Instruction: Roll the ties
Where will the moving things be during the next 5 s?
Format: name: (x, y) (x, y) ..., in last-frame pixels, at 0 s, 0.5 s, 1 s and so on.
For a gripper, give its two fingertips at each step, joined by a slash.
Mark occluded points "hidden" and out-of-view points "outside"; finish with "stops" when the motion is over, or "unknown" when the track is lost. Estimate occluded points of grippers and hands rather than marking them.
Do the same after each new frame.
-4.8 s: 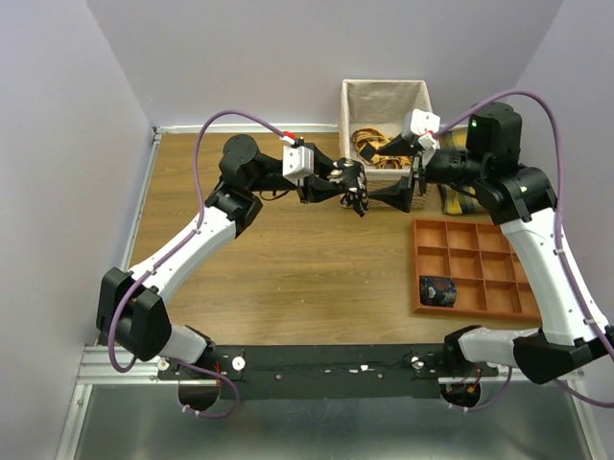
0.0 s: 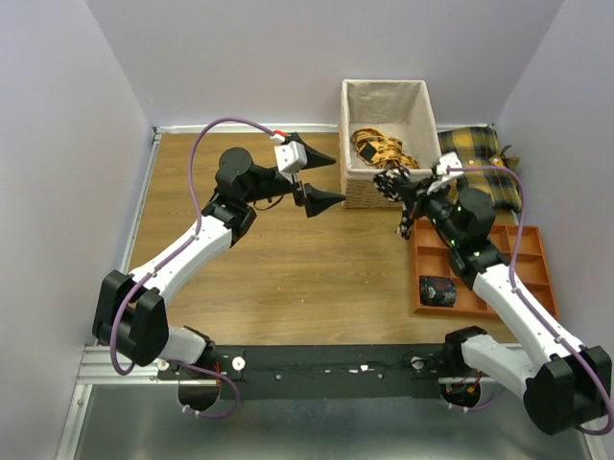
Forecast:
black and white floral tie: (396, 192) (431, 196) (440, 209) (436, 229) (431, 238) (428, 241) (432, 239) (450, 236) (463, 233) stops
robot's left gripper: (336, 160)/(346, 194) (334, 165)/(344, 198) (336, 168)/(345, 200) (334, 175)/(343, 207) (333, 176)/(342, 209) (331, 173)/(341, 206) (330, 172)/(338, 197) (396, 177)/(393, 202) (422, 222)/(409, 243) (414, 231)/(409, 235) (405, 244)/(393, 254)
robot's right gripper: (401, 184)/(401, 184) (439, 193)/(439, 193) (444, 204)/(444, 204) (443, 216)/(443, 216) (439, 235)/(439, 235) (428, 240)/(428, 240) (426, 240)/(426, 240) (453, 233)/(453, 233) (469, 227)/(469, 227) (470, 226)/(470, 226) (464, 226)/(464, 226)

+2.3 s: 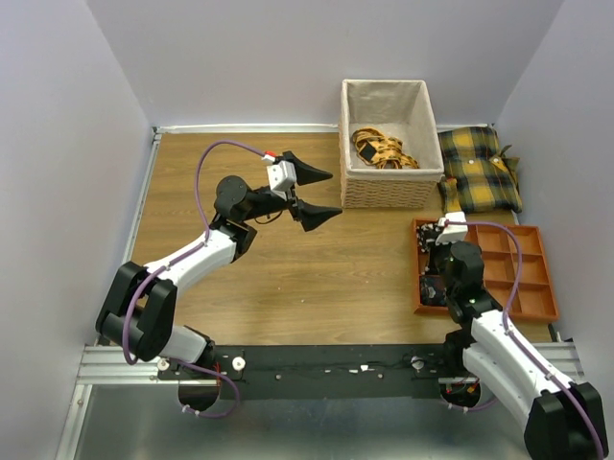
black and white floral tie: (429, 241) (426, 241) (443, 237) (461, 234) (463, 232) (463, 230) (464, 232) (471, 235) (473, 232) (461, 223) (436, 206)
orange compartment tray: (482, 269) (482, 269) (482, 269) (482, 269) (482, 269) (482, 269) (482, 269) (482, 269) (471, 268) (432, 264) (383, 258)
dark patterned rolled tie: (437, 291) (437, 291) (437, 291) (437, 291) (437, 291) (437, 291) (437, 291) (437, 291) (427, 290) (388, 287) (339, 285)
robot's left gripper: (332, 175)/(342, 207) (324, 168)/(334, 200) (365, 173)/(368, 198) (421, 220)/(409, 243) (416, 227)/(405, 240) (395, 251)/(392, 253) (426, 230)/(426, 230) (435, 255)/(435, 255) (422, 254)/(422, 254) (375, 248)/(375, 248) (334, 242)/(333, 250)
robot's right gripper: (432, 239)/(432, 239) (429, 236)/(429, 236) (441, 233)/(441, 233) (467, 228)/(467, 228) (472, 226)/(472, 226) (465, 226)/(465, 226) (466, 224)/(466, 224) (471, 230)/(471, 230) (474, 228)/(474, 228) (472, 226)/(472, 226) (440, 202)/(440, 202)

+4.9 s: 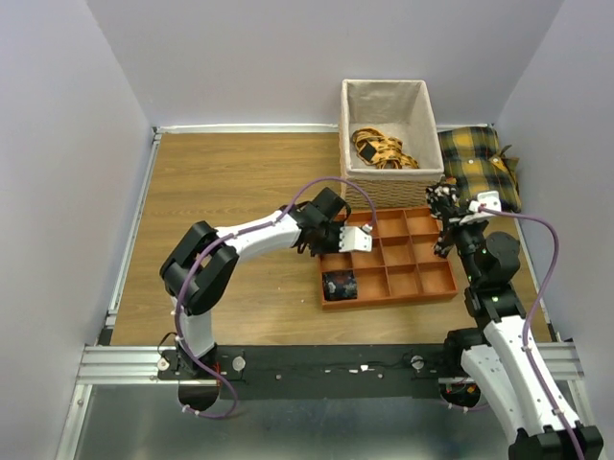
black and white floral tie: (442, 208) (396, 192) (368, 208) (366, 210) (364, 212) (362, 215) (349, 198) (345, 189) (342, 213) (342, 216) (347, 217)
robot's left gripper: (331, 247)/(330, 252) (327, 191)/(335, 225) (334, 180)/(346, 218) (351, 189)/(356, 227) (352, 202)/(355, 223) (354, 212)/(354, 212) (341, 195)/(342, 197) (337, 186)/(338, 187) (337, 207)/(338, 209) (338, 211)/(338, 214) (340, 212)/(341, 215)
robot's right gripper: (445, 204)/(445, 204) (403, 191)/(403, 191) (377, 207)/(377, 207) (365, 212)/(365, 212) (365, 214)/(365, 214) (361, 213)/(360, 211) (357, 210)/(367, 185) (365, 208)/(380, 192) (363, 203)/(369, 163) (342, 227)/(345, 193) (338, 219)/(339, 204)

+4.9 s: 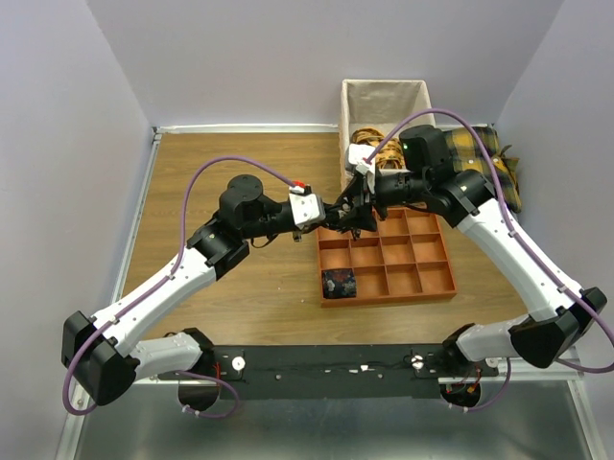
black and white floral tie: (345, 217) (351, 220) (352, 222) (353, 224) (353, 230) (352, 235) (365, 238) (367, 243) (367, 247) (367, 250) (368, 252)
robot's left gripper: (340, 212)/(340, 215) (340, 215)/(341, 218) (342, 215)/(343, 218) (337, 204)/(343, 227) (320, 197)/(331, 235) (312, 200)/(324, 236) (311, 197)/(324, 233) (307, 193)/(320, 230) stops
robot's right gripper: (338, 223)/(340, 200) (340, 223)/(340, 209) (340, 225)/(341, 208) (340, 224)/(340, 224) (341, 224)/(341, 223) (347, 230)/(347, 229) (364, 232)/(364, 232) (367, 240)/(368, 240) (366, 250)/(367, 250) (364, 253)/(365, 252) (365, 257)/(365, 256)

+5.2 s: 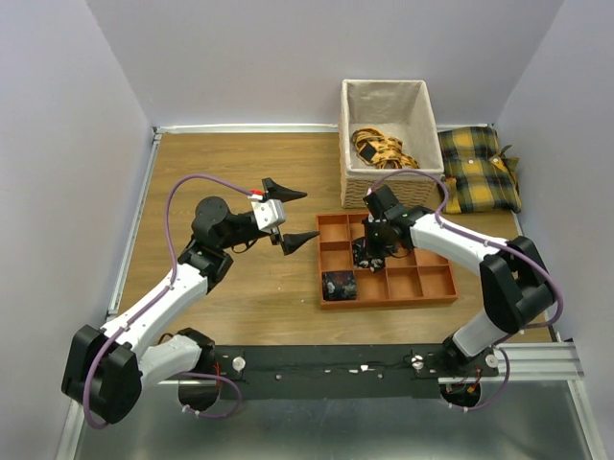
robot's right gripper: (367, 259)/(368, 259) (363, 257)/(371, 258) (360, 255)/(377, 254) (357, 248)/(386, 245) (372, 211)/(403, 209) (383, 268)/(383, 268) (385, 260)/(385, 260) (376, 259)/(376, 259) (369, 264)/(369, 264) (368, 262)/(368, 262) (379, 261)/(380, 261)

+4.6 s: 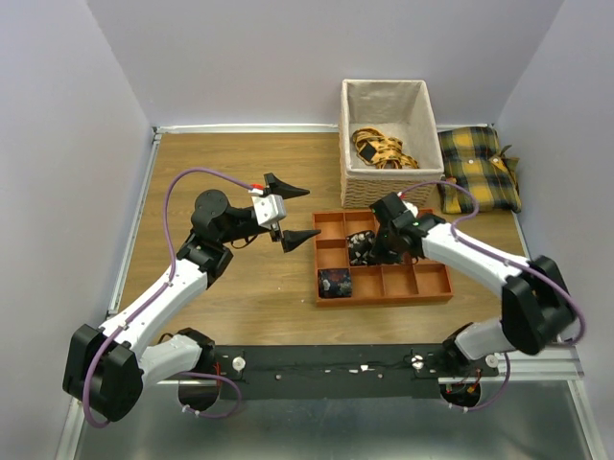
robot's right gripper: (374, 260)/(374, 260) (379, 258)/(380, 258) (360, 219)/(365, 220) (366, 242)/(370, 243) (372, 216)/(389, 218) (366, 264)/(373, 264) (365, 259)/(371, 258) (365, 257)/(365, 257) (354, 263)/(354, 263) (356, 262)/(357, 262) (359, 263)/(370, 265)

